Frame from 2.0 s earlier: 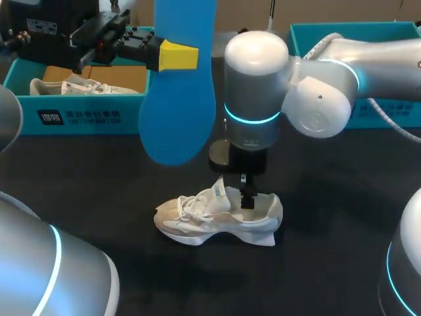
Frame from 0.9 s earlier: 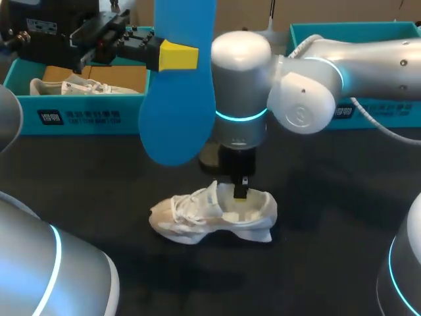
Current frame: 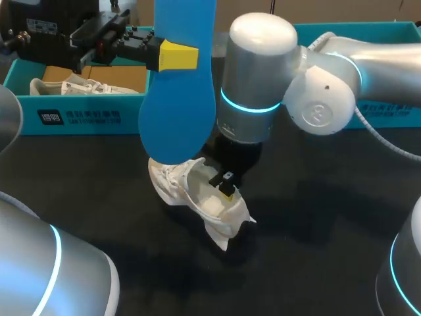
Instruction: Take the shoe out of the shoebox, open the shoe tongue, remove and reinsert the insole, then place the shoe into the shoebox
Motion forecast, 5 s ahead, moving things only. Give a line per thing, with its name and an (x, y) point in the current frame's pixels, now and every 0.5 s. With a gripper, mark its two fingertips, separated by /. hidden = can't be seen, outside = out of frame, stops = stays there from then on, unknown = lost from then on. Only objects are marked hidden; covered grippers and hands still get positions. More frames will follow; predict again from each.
white sneaker: (200, 197) (203, 196) (209, 195) (215, 195) (220, 196) (222, 199) stops
robot's right gripper: (228, 199)/(229, 198) (229, 196)/(230, 196) (227, 205)/(228, 205) (229, 209)/(231, 209) (238, 212)/(239, 212) (236, 214)/(245, 214) (218, 202)/(250, 208) (235, 195)/(266, 204) (238, 162)/(265, 174) (253, 155)/(276, 170) (253, 126)/(269, 144)

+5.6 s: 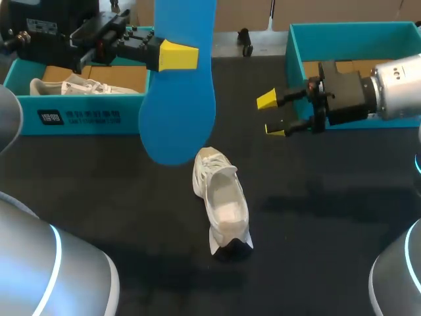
blue and black insole: (181, 72) (184, 66) (187, 59) (190, 62) (193, 73) (197, 83) (202, 90) (208, 99) (212, 108) (213, 113) (218, 116)
robot's left gripper: (198, 56)/(197, 57) (199, 56)/(198, 58) (205, 57)/(205, 60) (201, 66)/(200, 69) (204, 87)/(204, 91) (209, 83)/(208, 86) (212, 91)/(212, 94) (218, 102)/(218, 104) (223, 113)/(222, 115) (221, 120)/(220, 121) (231, 126)/(230, 127)

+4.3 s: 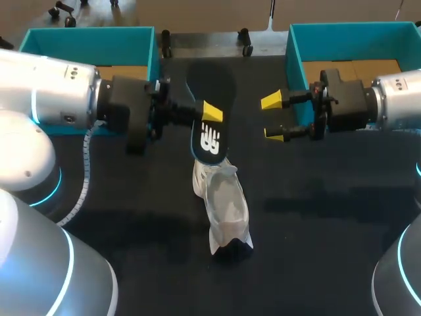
blue and black insole: (211, 111) (216, 116) (220, 117) (225, 118) (226, 118) (226, 119) stops
robot's left gripper: (222, 118)/(221, 120) (226, 124)/(226, 126) (233, 127)/(233, 129) (237, 126)/(236, 127) (238, 126)/(237, 127) (238, 125)/(238, 126) (237, 125)/(237, 127) (237, 126)/(237, 127) (237, 126)/(237, 127) (237, 126)/(237, 127) (234, 124)/(233, 131)
robot's right gripper: (262, 107)/(265, 132) (260, 107)/(263, 132) (242, 102)/(247, 126) (232, 101)/(238, 123) (233, 105)/(235, 116) (230, 107)/(231, 115) (226, 105)/(228, 114) (226, 105)/(227, 114) (227, 105)/(228, 116) (227, 111)/(227, 113) (226, 113)/(226, 114)

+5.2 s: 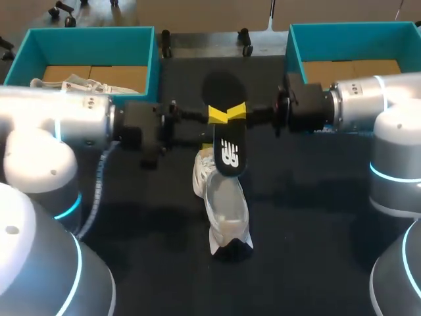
robot's left gripper: (226, 120)/(221, 139) (196, 112)/(180, 138) (185, 85)/(164, 113) (198, 62)/(166, 87) (232, 33)/(194, 57) (260, 31)/(216, 44) (264, 39)/(220, 39) (255, 44)/(211, 47) (227, 64)/(186, 75) (217, 58)/(183, 82) (208, 79)/(181, 105)

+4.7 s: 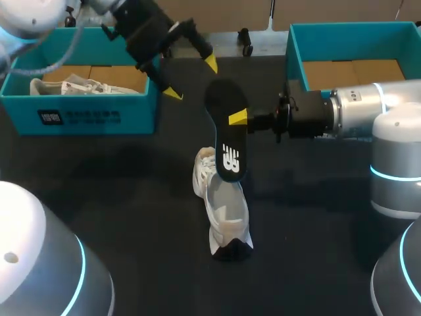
blue and black insole: (228, 129) (228, 129) (228, 129) (228, 129) (228, 129) (228, 129) (228, 129) (228, 129) (228, 129) (225, 132) (213, 141)
robot's left gripper: (215, 71)/(183, 95) (205, 78)/(182, 107) (205, 91)/(190, 122) (212, 92)/(203, 124) (212, 100)/(209, 132) (221, 98)/(221, 124) (226, 104)/(227, 117) (228, 106)/(228, 115) (229, 109)/(229, 112) (228, 111)/(228, 113) (215, 119)/(214, 121)
robot's right gripper: (229, 122)/(229, 123) (229, 122)/(229, 123) (229, 122)/(229, 123) (229, 122)/(229, 123) (229, 122)/(229, 123) (229, 122)/(229, 123) (229, 122)/(229, 123) (229, 122)/(229, 123) (229, 122)/(229, 123) (231, 118)/(232, 125) (250, 118)/(255, 132)

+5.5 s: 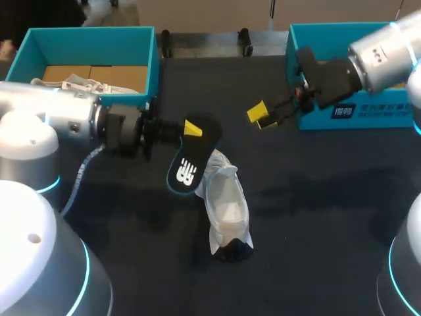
blue and black insole: (194, 153) (188, 155) (186, 161) (183, 167) (179, 171) (181, 179) (186, 191) (189, 190) (193, 199) (195, 200) (197, 201)
robot's left gripper: (201, 133)/(201, 136) (195, 136)/(195, 139) (194, 148)/(193, 151) (195, 156)/(194, 159) (192, 172)/(191, 175) (191, 178)/(190, 180) (198, 194)/(197, 197) (201, 194)/(200, 197) (206, 202)/(205, 204) (206, 201)/(205, 204) (211, 206)/(210, 209)
robot's right gripper: (249, 119)/(258, 125) (251, 124)/(263, 117) (264, 153)/(268, 128) (265, 164)/(266, 136) (267, 191)/(267, 159) (267, 195)/(266, 163) (265, 211)/(262, 179) (262, 212)/(260, 181) (262, 219)/(260, 188) stops

